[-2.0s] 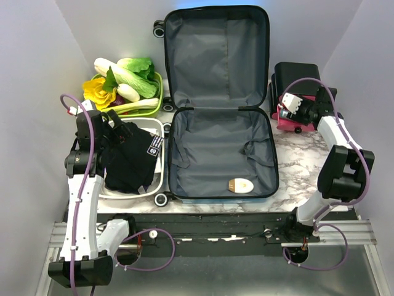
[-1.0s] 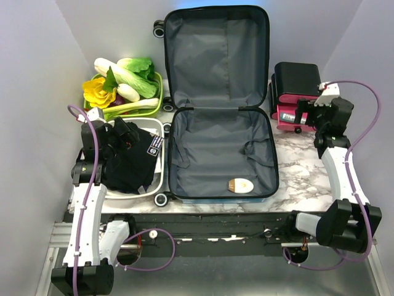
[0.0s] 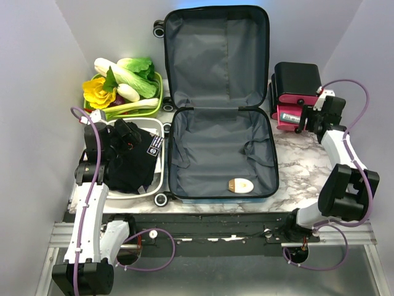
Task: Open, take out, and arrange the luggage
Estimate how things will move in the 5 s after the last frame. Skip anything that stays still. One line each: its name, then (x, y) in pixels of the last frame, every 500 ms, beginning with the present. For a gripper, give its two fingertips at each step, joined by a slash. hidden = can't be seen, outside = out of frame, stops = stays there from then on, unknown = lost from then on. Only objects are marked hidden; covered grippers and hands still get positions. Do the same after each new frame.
pink drawer with black knob: (296, 118) (296, 118) (296, 120) (296, 120) (296, 120) (296, 120) (296, 111) (296, 106) stops
robot's left gripper: (120, 144)/(138, 133) (120, 144)/(138, 133) (120, 144)/(138, 133) (119, 144)/(136, 133) (120, 144)/(137, 133) (120, 144)/(138, 133) (120, 144)/(137, 133) (118, 146)/(136, 135) (113, 145)/(131, 133) (113, 143)/(131, 130) (116, 139)/(134, 127)
robot's right gripper: (301, 124)/(318, 125) (298, 122)/(312, 120) (298, 120)/(307, 118) (296, 115)/(308, 113) (294, 135)/(307, 135) (293, 133)/(302, 133) (295, 123)/(301, 124) (294, 109)/(302, 110) (293, 112)/(308, 112) (294, 102)/(307, 109) (294, 119)/(297, 127)

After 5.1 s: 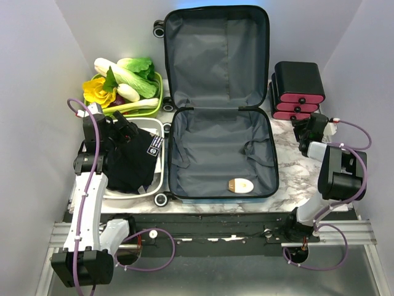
pink drawer with black knob: (296, 105) (296, 105) (296, 105) (296, 105) (296, 105) (296, 105) (293, 103) (288, 101) (282, 98) (285, 98) (290, 97)
pink drawer with black knob: (292, 114) (292, 114) (292, 114) (292, 114) (292, 114) (292, 114) (290, 112) (284, 109) (277, 106) (281, 106) (286, 104)
black three-drawer organizer: (296, 89) (296, 89) (296, 89) (296, 89) (296, 89) (296, 89) (295, 87) (292, 85) (288, 82) (290, 82) (293, 80)
robot's right gripper: (294, 121)/(296, 129) (296, 115)/(297, 123) (289, 113)/(289, 123) (292, 110)/(290, 122) (292, 108)/(295, 121) (290, 105)/(295, 116) (287, 103)/(295, 116) (264, 97)/(274, 105) (277, 95)/(288, 106) (299, 96)/(307, 110) (290, 108)/(298, 121)

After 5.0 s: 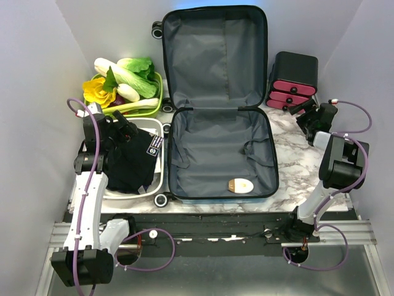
pink drawer with black knob: (286, 104) (286, 104) (286, 104) (286, 104) (286, 104) (286, 104) (286, 104) (286, 110) (286, 115) stops
robot's right gripper: (290, 108)/(298, 121) (283, 109)/(288, 120) (282, 111)/(283, 120) (283, 110)/(284, 118) (286, 107)/(287, 115) (286, 106)/(287, 113) (287, 107)/(287, 110) (286, 114)/(286, 118) (286, 124)/(286, 128) (291, 121)/(292, 137) (286, 108)/(305, 111)

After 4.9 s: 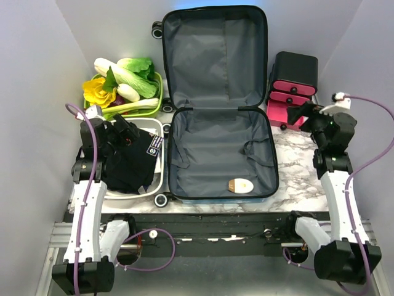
white bottle with brown cap: (241, 186) (241, 186) (241, 186) (241, 186) (239, 184) (228, 181) (219, 186) (219, 186) (211, 184) (203, 184) (198, 188)
robot's left gripper: (119, 140)/(137, 128) (118, 119)/(137, 110) (117, 112)/(137, 107) (116, 110)/(137, 105) (115, 112)/(136, 108) (113, 115)/(135, 111) (112, 114)/(134, 110) (113, 115)/(135, 111) stops
robot's right gripper: (288, 108)/(307, 112) (244, 141)/(259, 131) (232, 166)/(245, 155) (232, 186)/(248, 178) (237, 191)/(256, 188) (241, 189)/(242, 189) (229, 177)/(231, 176) (216, 181)/(231, 174) (213, 194)/(227, 185) (215, 188)/(215, 188) (203, 174)/(206, 170)

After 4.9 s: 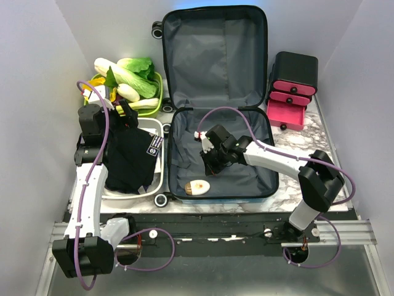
white bottle with brown cap: (198, 187) (198, 188) (197, 189) (196, 188) (195, 161) (244, 113) (276, 108) (281, 110) (282, 112) (283, 115) (283, 116)
robot's left gripper: (115, 116)/(135, 112) (116, 117)/(136, 113) (118, 120)/(138, 115) (113, 117)/(134, 113) (112, 116)/(133, 111) (109, 116)/(131, 110) (101, 119)/(123, 112) (95, 130)/(116, 119) (95, 132)/(115, 120) stops
robot's right gripper: (206, 175)/(206, 175) (200, 189)/(199, 176) (202, 198)/(199, 182) (200, 190)/(200, 184) (198, 168)/(200, 158) (237, 123)/(246, 115) (286, 113)/(294, 106) (284, 112)/(290, 103) (285, 116)/(292, 104) (286, 119)/(296, 107) (282, 125)/(296, 128)

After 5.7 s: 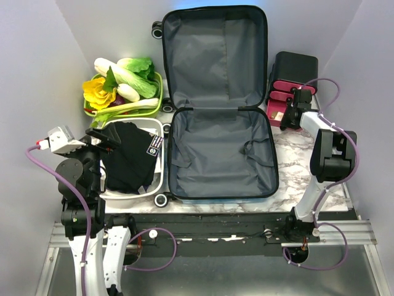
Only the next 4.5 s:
pink drawer with black knob: (286, 115) (286, 112) (286, 110) (285, 111) (285, 114) (285, 112) (286, 108) (286, 104) stops
white bottle with brown cap: (283, 117) (283, 112) (283, 110) (283, 112) (282, 117) (282, 113) (282, 109) hidden hidden hidden
robot's left gripper: (89, 133)/(111, 122) (89, 133)/(110, 122) (86, 138)/(107, 126) (82, 139)/(103, 126) (84, 133)/(106, 120) (93, 127)/(114, 116) (92, 128)/(112, 117) (95, 128)/(114, 116) (108, 124)/(126, 113) (119, 125)/(136, 115)
robot's right gripper: (282, 125)/(287, 126) (282, 121)/(289, 123) (284, 110)/(291, 112) (285, 114)/(292, 118) (286, 126)/(287, 128) (285, 127)/(285, 128) (285, 116)/(285, 118) (285, 105)/(286, 110) (286, 111)/(290, 128) (309, 111)/(323, 126)

